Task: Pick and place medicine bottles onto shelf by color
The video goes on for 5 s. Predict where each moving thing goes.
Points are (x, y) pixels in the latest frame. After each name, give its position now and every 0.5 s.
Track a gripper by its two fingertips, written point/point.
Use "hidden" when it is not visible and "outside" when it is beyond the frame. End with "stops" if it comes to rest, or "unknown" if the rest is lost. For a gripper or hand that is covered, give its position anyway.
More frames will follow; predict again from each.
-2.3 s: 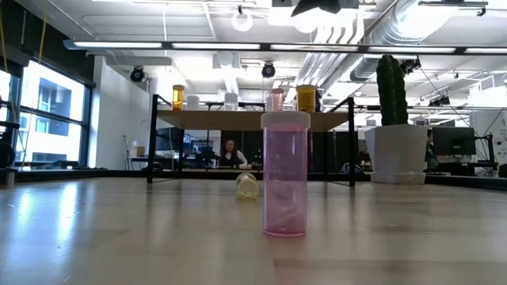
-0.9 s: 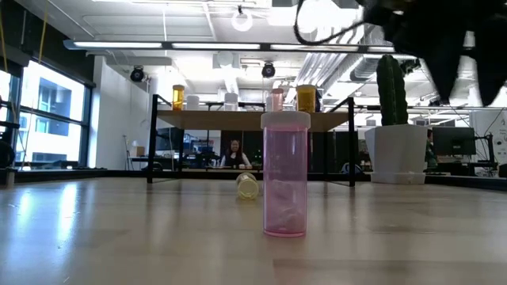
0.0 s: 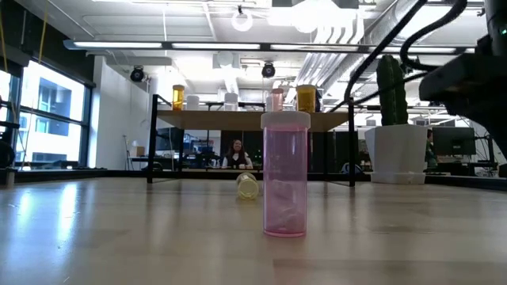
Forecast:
amber pill bottle with white cap: hidden hidden hidden (453, 160) (363, 121) (286, 85) (245, 57) (230, 26) (217, 2) hidden hidden
robot's left gripper: outside (166, 4)/outside (167, 4)/outside (164, 2)/outside outside outside outside outside outside outside outside
robot's right gripper: outside outside outside (420, 153)/(437, 161) (334, 113)/(347, 122) (275, 79)/(284, 89) (242, 53)/(249, 63) (227, 26)/(232, 36) outside outside outside

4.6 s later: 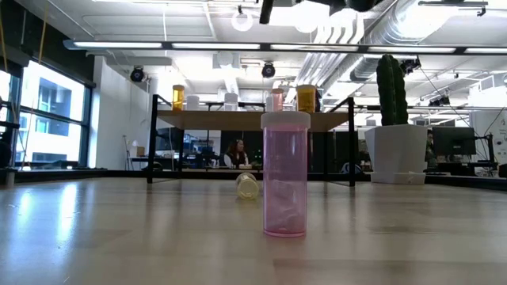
amber pill bottle with white cap: hidden hidden hidden hidden hidden hidden hidden (227, 1) (230, 2) (242, 5) (249, 7)
robot's left gripper: outside outside outside outside outside outside outside outside (230, 7)/(234, 3) (250, 11)/(255, 9) (255, 12)/(259, 9)

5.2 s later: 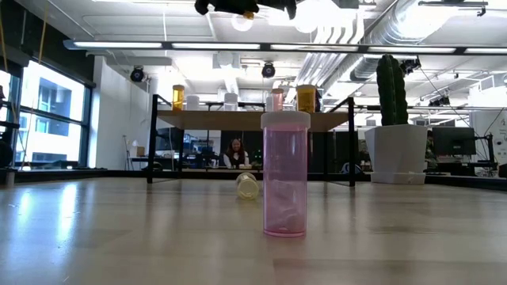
amber pill bottle with white cap: (248, 7) (248, 8) (249, 10) (252, 13) (253, 22) (248, 44) (242, 68) (240, 72) (238, 77) (229, 70) (213, 67)
robot's left gripper: (252, 13)/(257, 11) (252, 13)/(257, 11) (252, 14)/(257, 12) (246, 22)/(255, 18) (225, 13)/(234, 8) outside outside outside outside outside outside
robot's right gripper: outside outside outside outside/(252, 5) (253, 6)/(256, 12) (243, 32)/(247, 37) (236, 71)/(241, 75) (237, 91)/(241, 94) (237, 89)/(241, 92) (229, 56)/(234, 60) (207, 55)/(211, 60)

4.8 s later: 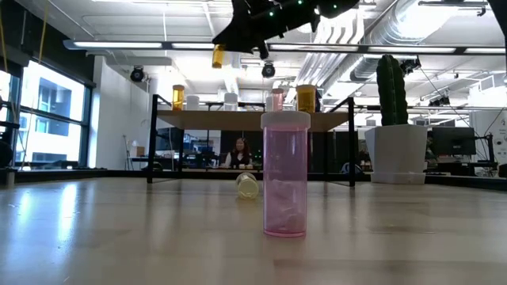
amber pill bottle with white cap: (218, 55) (208, 83) (210, 96) (213, 98) stops
robot's left gripper: outside outside outside outside outside outside outside (163, 34)/(162, 15) (157, 40)/(154, 20) (155, 36)/(151, 15) (155, 37)/(151, 15)
robot's right gripper: (214, 43)/(218, 47) (201, 76)/(206, 79) (206, 89)/(210, 92) (206, 90)/(211, 93) (205, 88)/(213, 93) (207, 77)/(215, 83) (219, 49)/(227, 58) (231, 20)/(240, 37) (270, 47)/(285, 64) (280, 97)/(299, 113) (251, 93)/(270, 107)

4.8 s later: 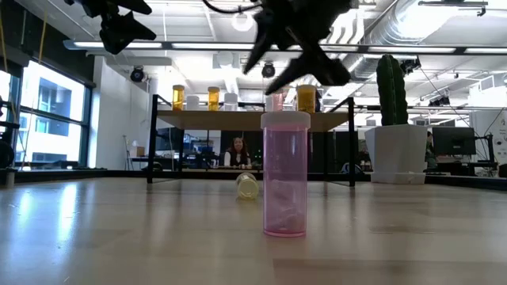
small white pill bottle: hidden hidden hidden hidden hidden (250, 111) (220, 61) (196, 18) (193, 6) (190, 2) (190, 2)
robot's left gripper: (155, 37)/(151, 15) (155, 37)/(151, 15) (155, 37)/(151, 15) (155, 37)/(150, 15) (155, 37)/(150, 16) (153, 38)/(151, 15) (155, 36)/(153, 13) (172, 13)/outside (186, 3)/outside (193, 0)/outside outside
robot's right gripper: (250, 77)/(268, 96) (266, 132)/(286, 141) (270, 170)/(291, 175) (275, 189)/(296, 193) (292, 192)/(298, 193) (259, 134)/(266, 136) (218, 60)/(223, 63) (195, 15)/(200, 17) outside/(193, 1) outside outside

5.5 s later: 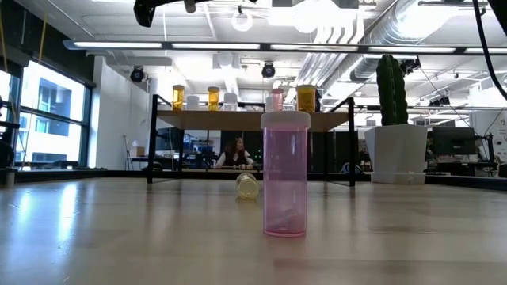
small white pill bottle: (189, 2) (180, 9) (157, 11) hidden hidden hidden hidden hidden hidden hidden hidden
robot's left gripper: outside (186, 8)/(186, 2) outside outside outside outside outside outside outside stops

